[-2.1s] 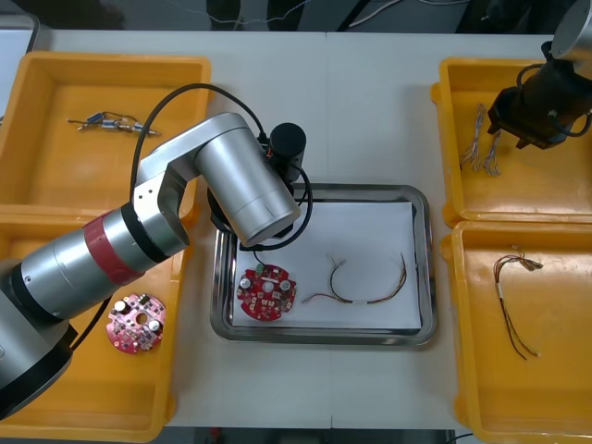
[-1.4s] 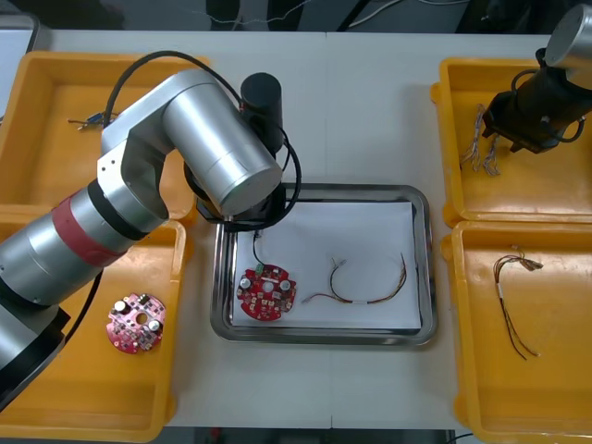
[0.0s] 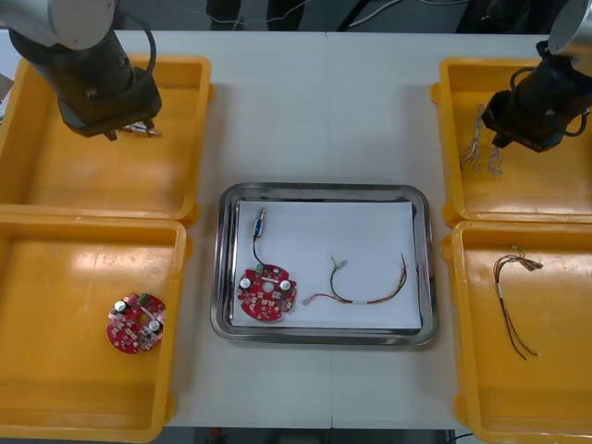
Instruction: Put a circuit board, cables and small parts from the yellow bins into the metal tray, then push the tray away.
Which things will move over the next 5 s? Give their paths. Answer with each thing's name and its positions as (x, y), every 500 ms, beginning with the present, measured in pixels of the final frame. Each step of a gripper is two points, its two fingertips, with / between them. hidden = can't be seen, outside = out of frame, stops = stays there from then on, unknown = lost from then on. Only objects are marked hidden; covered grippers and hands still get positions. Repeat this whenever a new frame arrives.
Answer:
white and blue wire bundle: (498, 144) (523, 113) (536, 114) (535, 118) (503, 147) (464, 182) (427, 210) (397, 208) (374, 210) (368, 217) (366, 225)
small blue solenoid with lead: (104, 124) (104, 124) (104, 124) (104, 124) (104, 124) (104, 124) (104, 124) (104, 124) (104, 126) (106, 133) (108, 142)
robot's left gripper: (149, 125)/(118, 138) (120, 97)/(93, 114) (96, 96)/(72, 115) (85, 98)/(63, 117) (101, 112)/(81, 131) (98, 120)/(79, 139) (98, 117)/(78, 135) (98, 115)/(79, 133) (97, 122)/(82, 134) (90, 128)/(90, 129) (103, 130)/(103, 130)
robot's right gripper: (497, 145)/(497, 145) (521, 112)/(522, 112) (537, 110)/(537, 110) (537, 112)/(537, 112) (501, 157)/(501, 157) (477, 196)/(478, 196) (436, 215)/(437, 214) (402, 212)/(403, 211) (380, 212)/(380, 211) (373, 228)/(373, 227) (368, 228)/(369, 227)

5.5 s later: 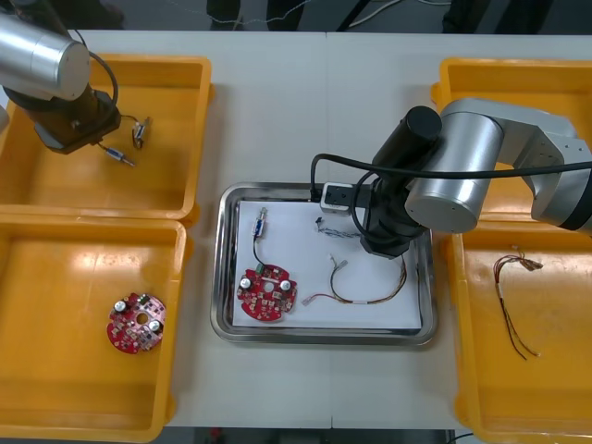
small blue solenoid with lead: (111, 152) (108, 159) (105, 166) stops
robot's left gripper: (99, 140)/(98, 140) (91, 153)/(89, 154) (103, 146)/(78, 161) (101, 139)/(75, 154) (104, 140)/(76, 153) (111, 157)/(83, 169) (103, 152)/(75, 164) (115, 158)/(90, 171) (122, 163)/(99, 177) (115, 168)/(108, 173) (115, 167)/(107, 171)
robot's right gripper: (369, 235)/(371, 222) (374, 245)/(378, 217) (398, 235)/(403, 205) (430, 218)/(437, 185) (435, 195)/(448, 161) (493, 164)/(517, 135) (578, 170)/outside outside outside outside outside

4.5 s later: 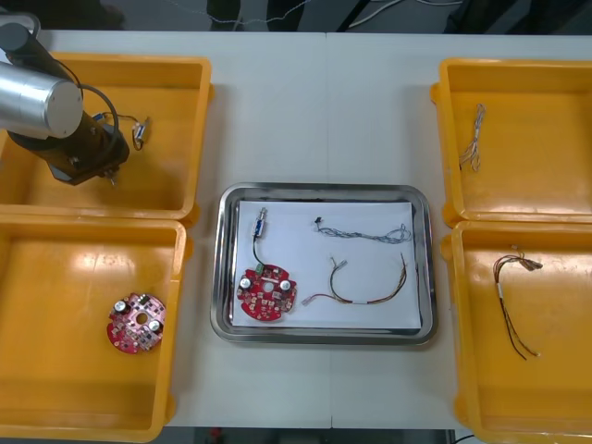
small blue solenoid with lead: (106, 168) (106, 167) (113, 159) (149, 147) (215, 150) (262, 176) (279, 203) hidden hidden hidden hidden
robot's left gripper: (115, 168)/(108, 173) (115, 167)/(107, 171) (120, 164)/(111, 168) (150, 141)/(140, 144) (229, 140)/(218, 142) (280, 181)/(269, 181) (290, 204)/(280, 204) (294, 223)/(284, 223) (292, 225)/(283, 225) (302, 224)/(274, 224) (307, 223)/(277, 223)
robot's right gripper: outside outside outside outside (590, 257)/outside stops

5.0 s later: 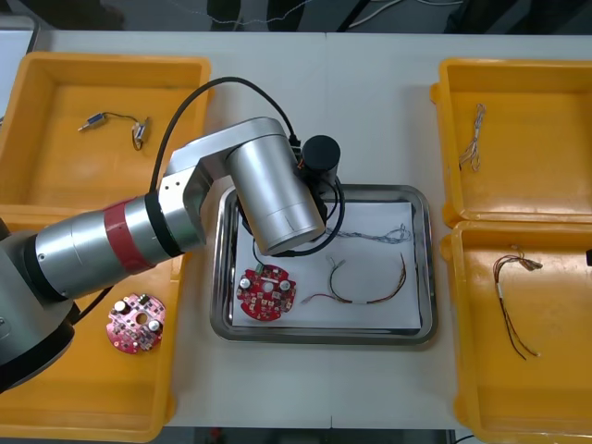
robot's left gripper: (307, 223)/(277, 223) (291, 203)/(259, 206) (207, 167)/(172, 174) (125, 152)/(90, 158) (72, 173)/(36, 174) (45, 208)/(9, 210) (27, 237)/outside (33, 238)/outside (38, 238)/(1, 241) stops
robot's right gripper: (588, 257)/outside (588, 257)/outside (589, 257)/outside outside (551, 247)/(582, 242) (462, 250)/(486, 231) (416, 287)/(431, 257) (364, 306)/(373, 271) (340, 337)/(344, 303) (325, 351)/(327, 317) (327, 356)/(328, 322)

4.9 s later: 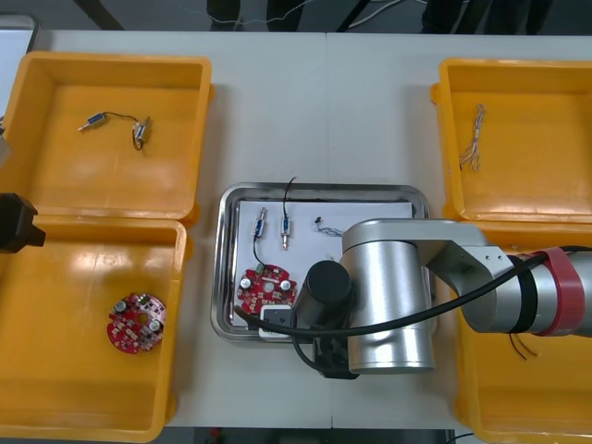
white and blue wire bundle: (364, 233) (364, 233) (364, 231) (364, 223) (363, 216) (361, 208) hidden hidden hidden hidden hidden
small blue solenoid with lead: (286, 220) (286, 220) (286, 218) (287, 210) (286, 203) (285, 196) (287, 181) (288, 159) (288, 138) (287, 119) (290, 98)
metal tray with white liner: (323, 264) (323, 264) (323, 262) (325, 252) (324, 244) (323, 235) (324, 218) (326, 195) (327, 172) (329, 149) (329, 128)
robot's right gripper: (328, 354)/(328, 321) (320, 354)/(321, 321) (319, 345)/(320, 313) (319, 334)/(319, 324) (318, 332)/(319, 323) (319, 317)/(319, 307) (321, 293)/(321, 284) (325, 269)/(325, 260) (323, 243)/(323, 234) (329, 217)/(328, 208) (326, 192)/(325, 184)

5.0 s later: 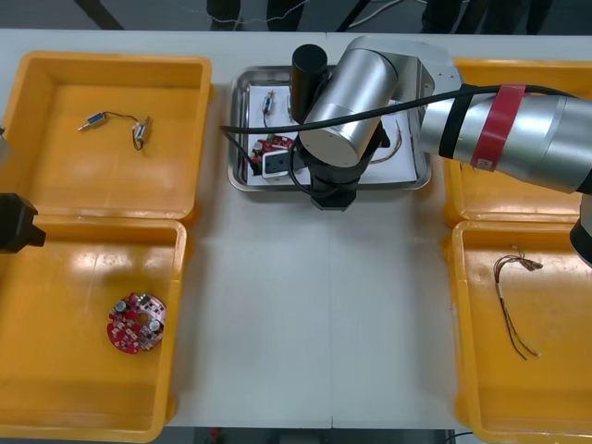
small blue solenoid with lead: (290, 98) (290, 85) (289, 74) (290, 70) stops
metal tray with white liner: (329, 128) (327, 115) (324, 104) (326, 99) stops
robot's right gripper: (326, 192)/(325, 184) (322, 177)/(322, 170) (318, 165)/(318, 157) (321, 160)/(321, 153) (320, 169)/(320, 143) (324, 178)/(325, 152) (349, 183)/(354, 154) (386, 184)/(411, 161) (461, 200)/(495, 192) (560, 224)/outside outside

